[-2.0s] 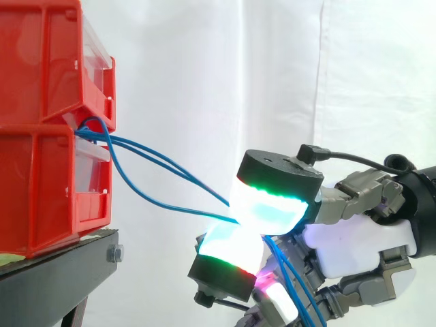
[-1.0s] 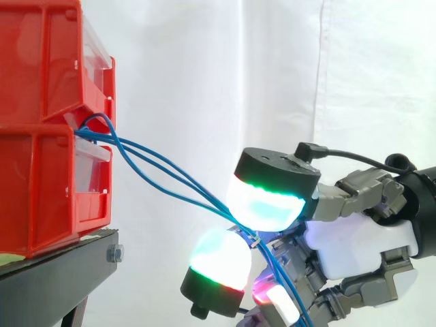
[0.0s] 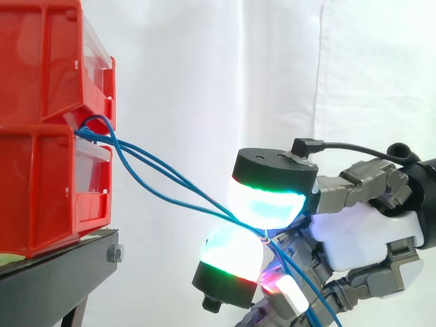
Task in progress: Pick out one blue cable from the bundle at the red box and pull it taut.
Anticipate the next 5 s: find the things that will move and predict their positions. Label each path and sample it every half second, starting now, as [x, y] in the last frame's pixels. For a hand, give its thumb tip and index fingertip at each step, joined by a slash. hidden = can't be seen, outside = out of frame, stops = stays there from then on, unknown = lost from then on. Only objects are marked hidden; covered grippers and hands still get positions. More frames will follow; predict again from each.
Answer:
blue cable: [213, 202] [214, 203] [217, 200] [225, 195] [228, 191] [230, 190] [232, 189] [230, 190] stops
blue cable with yellow tape: [192, 206] [193, 211] [195, 212] [199, 220] [200, 215] [198, 206] [195, 202] [196, 196] [196, 198] [196, 204] [194, 210]
blue cable: [219, 207] [228, 211] [230, 209] [228, 198] [229, 193] [222, 185] stops
five-fingered robot hand: [245, 215]/[236, 235] [248, 216]/[241, 234] [251, 215]/[242, 229] [262, 221]/[244, 222] [266, 219]/[244, 218] [266, 219]/[244, 217] [278, 239]/[242, 211] [275, 227]/[238, 212] [264, 220]/[237, 214] [266, 226]/[240, 217] [271, 232]/[242, 219]

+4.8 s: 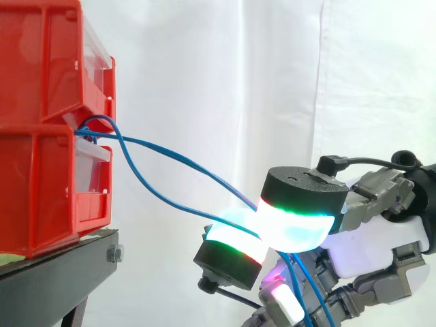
blue cable: [229, 188] [225, 192] [221, 195] [219, 196] [217, 197] [217, 198] [216, 201] [218, 203] [232, 198] [253, 170] [268, 147]
blue cable with yellow tape: [195, 212] [193, 208] [191, 203] [191, 201] [192, 202] [193, 202] [193, 203] [193, 205] [206, 200] [232, 176] [253, 155]
blue cable: [221, 183] [218, 187] [216, 191] [214, 193] [213, 195] [214, 197] [214, 201] [215, 202] [231, 198] [253, 172] [271, 149]
five-fingered robot hand: [274, 237]/[244, 218] [268, 225]/[238, 220] [261, 213]/[233, 222] [244, 201]/[229, 222] [234, 200]/[230, 224] [246, 195]/[230, 231] [254, 219]/[232, 231] [257, 226]/[235, 229] [267, 216]/[246, 219] [274, 177]/[251, 182] [274, 143]/[252, 150]

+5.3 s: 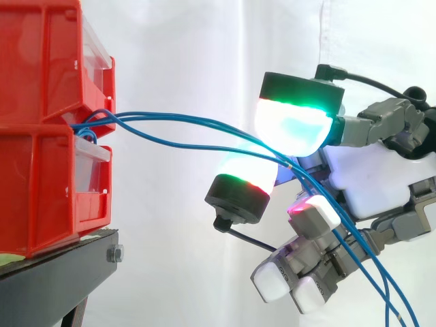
blue cable: [270, 149] [266, 161] [266, 163] [266, 162] [267, 161] [267, 161] [266, 165] [266, 171] [265, 174] [264, 178] [263, 173]
blue cable with yellow tape: [256, 155] [256, 159] [255, 161] [256, 161] [259, 159] [259, 159] [261, 161] [263, 162] [263, 164] [261, 167] [255, 171]
blue cable: [274, 152] [270, 163] [268, 165] [269, 165] [270, 164] [270, 164] [268, 167] [264, 170] [264, 174] [262, 178] [265, 178]
five-fingered robot hand: [271, 142]/[253, 151] [263, 154]/[252, 166] [257, 155]/[252, 168] [251, 148]/[253, 168] [251, 143]/[254, 168] [264, 152]/[254, 168] [259, 157]/[250, 170] [255, 163]/[252, 178] [255, 165]/[253, 181] [259, 171]/[252, 186] [268, 173]/[257, 185]

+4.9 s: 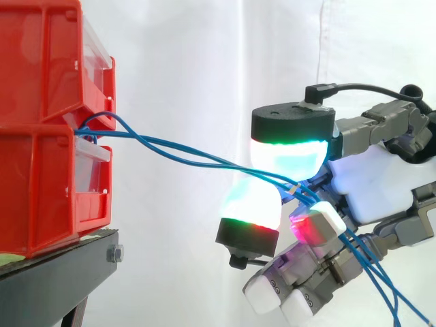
blue cable: [263, 174] [264, 170] [270, 157] [273, 155] [272, 157] [270, 166] [274, 165] [281, 155] [287, 146] [287, 146] [276, 161]
blue cable with yellow tape: [255, 171] [253, 170] [251, 162] [250, 171] [238, 178] [245, 174] [252, 170] [262, 162] [272, 154] [236, 175] [139, 230]
blue cable: [266, 179] [263, 172] [281, 168] [273, 170] [270, 177] [278, 179] [271, 170] [274, 170] [277, 170] [272, 178] [256, 195]
five-fingered robot hand: [267, 174]/[256, 187] [271, 169]/[259, 180] [283, 162]/[262, 168] [294, 169]/[265, 166] [313, 184]/[264, 167] [263, 140]/[258, 177] [263, 153]/[263, 174] [270, 144]/[268, 163] [278, 135]/[272, 151] [286, 139]/[280, 153] [294, 162]/[289, 176]

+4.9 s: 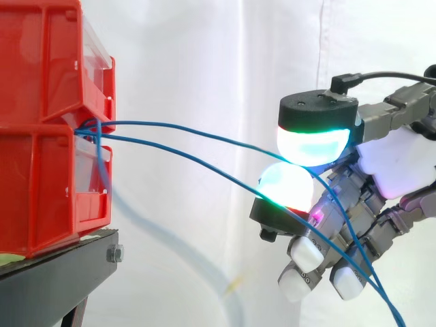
blue cable: [279, 157] [267, 175] [272, 171] [282, 122] [280, 85] [281, 77] [282, 71] stops
blue cable with yellow tape: [151, 228] [101, 234] [100, 233] [95, 231] [75, 228] stops
blue cable: [259, 194] [247, 199] [248, 201] [234, 200] [185, 202] [191, 203] [195, 203] [190, 202] stops
five-fingered robot hand: [294, 157]/[289, 171] [294, 182]/[290, 195] [305, 182]/[298, 193] [303, 127]/[296, 138] [310, 90]/[299, 102] [316, 84]/[304, 96] [320, 80]/[308, 92] stops

